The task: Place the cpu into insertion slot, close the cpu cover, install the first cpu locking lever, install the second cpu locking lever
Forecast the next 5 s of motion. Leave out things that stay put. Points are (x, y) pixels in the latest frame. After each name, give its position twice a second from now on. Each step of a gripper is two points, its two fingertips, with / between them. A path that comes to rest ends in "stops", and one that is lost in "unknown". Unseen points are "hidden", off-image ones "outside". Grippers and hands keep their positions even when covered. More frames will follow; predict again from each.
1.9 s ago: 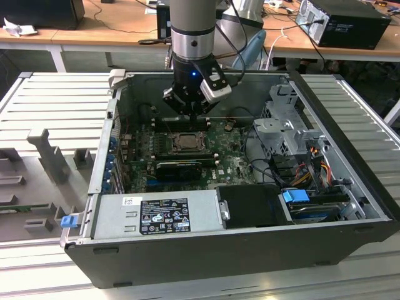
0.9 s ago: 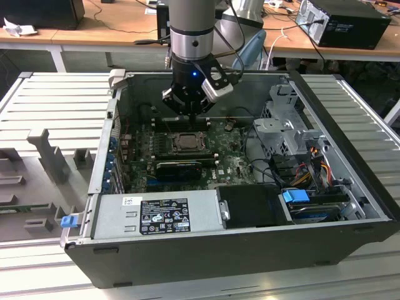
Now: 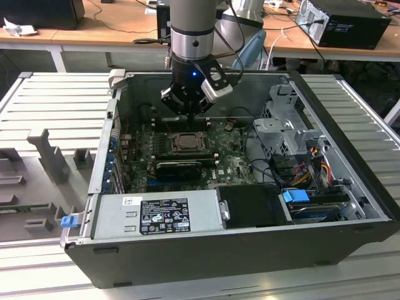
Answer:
gripper: (190, 127)/(190, 127) (190, 127)/(189, 127) (190, 127)/(189, 127) (188, 126)/(187, 126) (183, 125)/(183, 125) (181, 122)/(181, 122) (178, 121)/(178, 121) (177, 121)/(176, 121) (175, 120)/(175, 120) (174, 119)/(173, 119) (172, 119)/(172, 119)

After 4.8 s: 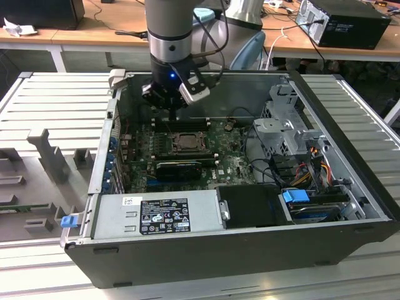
gripper: (173, 119)/(172, 119) (171, 119)/(171, 119) (169, 119)/(169, 119) (165, 119)/(165, 119) (162, 119)/(162, 119) (161, 119)/(160, 119) (158, 119)/(158, 119) stops

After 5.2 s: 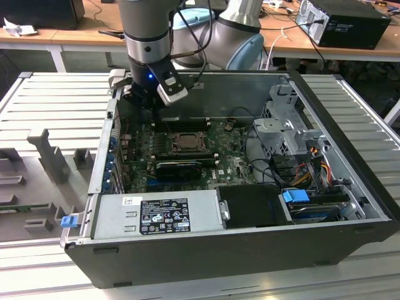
metal CPU locking lever: (165, 123) (165, 123) (166, 123) (168, 122) (169, 122) (171, 121) (178, 124) (185, 126) stops
gripper: (156, 119)/(156, 119) (157, 119)/(157, 119) (159, 119)/(159, 119) (161, 119)/(161, 119) (164, 119)/(164, 119) (167, 119)/(167, 119) (170, 119)/(170, 119) (172, 119)/(172, 119) stops

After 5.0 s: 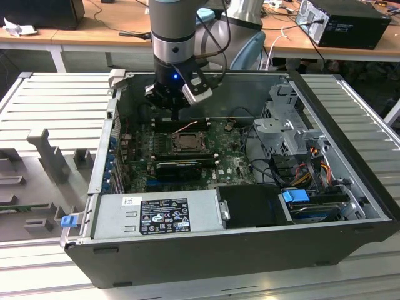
gripper: (175, 119)/(175, 119) (176, 119)/(175, 119) (176, 119)/(176, 119) (176, 119)/(176, 119) (179, 119)/(179, 119) (180, 118)/(180, 118) stops

